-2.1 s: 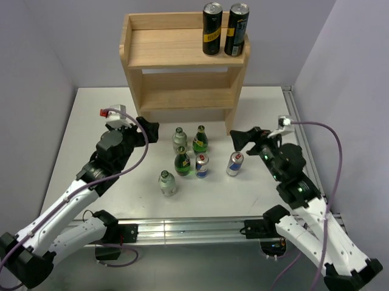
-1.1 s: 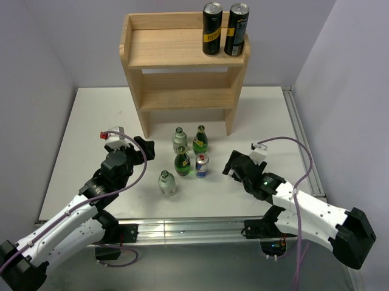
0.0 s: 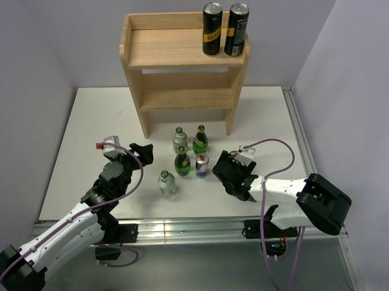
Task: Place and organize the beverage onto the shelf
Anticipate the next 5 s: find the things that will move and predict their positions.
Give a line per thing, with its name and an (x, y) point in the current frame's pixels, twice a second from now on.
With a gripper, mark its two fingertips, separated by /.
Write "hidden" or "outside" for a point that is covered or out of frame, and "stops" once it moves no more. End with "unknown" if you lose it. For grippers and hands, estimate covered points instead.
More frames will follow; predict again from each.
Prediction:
blue and silver Red Bull can: (233, 163) (233, 161) (230, 150) (210, 106) (176, 62) (169, 48) (183, 36) (180, 37) (177, 36) (175, 32) (175, 32)
robot's right gripper: (221, 160)/(240, 167) (224, 159)/(240, 166) (226, 158)/(237, 163) (203, 110)/(219, 112) (154, 57)/(172, 53) (168, 44)/(185, 41) (172, 37)/(188, 35) (166, 41)/(182, 39) (161, 40)/(185, 38) (159, 40)/(183, 37) (161, 43)/(185, 40)

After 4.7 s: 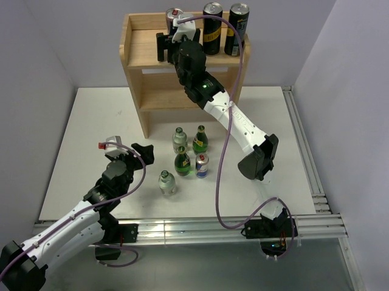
clear glass bottle: (167, 183) (167, 183) (167, 183) (167, 183) (168, 183) (168, 183) (170, 180) (167, 177) (165, 176) (165, 173) (165, 171)
robot's left gripper: (134, 150)/(152, 145) (133, 150)/(151, 145) (131, 151)/(149, 146) (138, 155)/(154, 152) (156, 169)/(170, 172) (162, 175)/(179, 177) (163, 179)/(182, 176) (156, 183)/(176, 177) (157, 180)/(177, 179) (159, 173)/(177, 172) (159, 170)/(174, 169)
robot's right gripper: (159, 41)/(183, 38) (163, 46)/(188, 43) (168, 64)/(194, 60) (198, 108)/(222, 106) (213, 128)/(237, 128) (217, 132)/(240, 133) (220, 138)/(243, 138) (220, 140)/(242, 140) (219, 142)/(241, 143) (219, 146)/(241, 146) (219, 148)/(240, 148)

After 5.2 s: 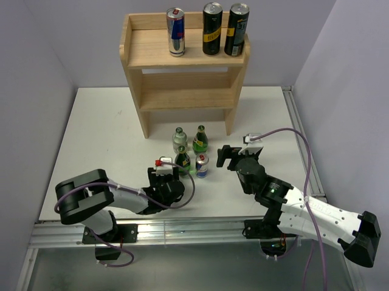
clear glass bottle: (164, 170) hidden hidden hidden hidden hidden hidden hidden (154, 85) stops
robot's left gripper: (158, 171)/(173, 170) (156, 160)/(171, 160) (157, 117)/(174, 116) (158, 107)/(175, 107) (156, 104)/(173, 104) (151, 99)/(168, 98) (149, 93)/(165, 92) (148, 90)/(164, 88) (144, 89)/(165, 87) (143, 89)/(164, 86) (147, 103)/(170, 100)

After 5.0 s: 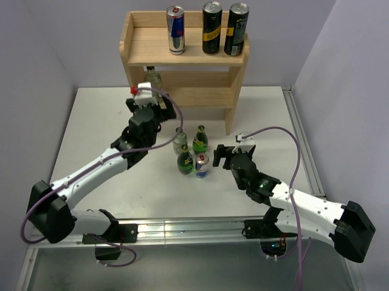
blue and silver Red Bull can: (202, 165) (202, 165) (202, 165) (205, 165) (208, 166) stops
green glass bottle: (185, 160) (186, 160) (189, 160) (192, 157) (198, 156) (202, 155) stops
robot's left gripper: (147, 103)/(170, 100) (156, 150)/(177, 150) (159, 151)/(179, 151) (164, 148)/(184, 149) (172, 151)/(191, 153) (175, 145)/(193, 147) (173, 138)/(191, 140) (176, 136)/(190, 138) (172, 140)/(186, 142) (171, 122)/(187, 124) (175, 91)/(192, 93)

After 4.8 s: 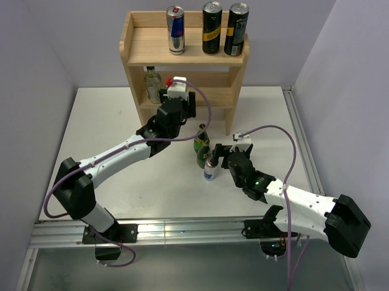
robot's left gripper: (175, 97)/(192, 99) (174, 88)/(190, 90) (174, 88)/(191, 90) (172, 86)/(188, 88) (166, 85)/(183, 85) (164, 85)/(184, 84) (163, 85)/(183, 84) (162, 86)/(182, 85) (164, 89)/(184, 87) (165, 96)/(186, 95) (159, 115)/(180, 113)

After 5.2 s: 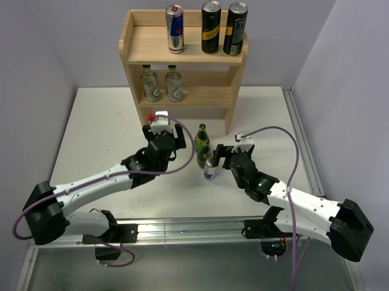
blue and silver Red Bull can: (210, 168) (210, 168) (210, 168) (210, 168) (210, 168) (210, 168) (205, 168) (192, 146) (152, 56) (152, 33) (146, 33)
robot's left gripper: (161, 131)/(181, 130) (183, 174)/(201, 183) (203, 181)/(220, 191) (209, 176)/(228, 182) (205, 171)/(224, 176) (208, 167)/(217, 168) (203, 174)/(214, 177) (193, 145)/(207, 149) (147, 42)/(165, 41) (147, 38)/(162, 38) (143, 36)/(158, 36)
robot's right gripper: (214, 151)/(234, 150) (224, 148)/(244, 151) (235, 147)/(255, 154) (235, 147)/(255, 154) (234, 147)/(253, 154) (232, 148)/(252, 154) stops

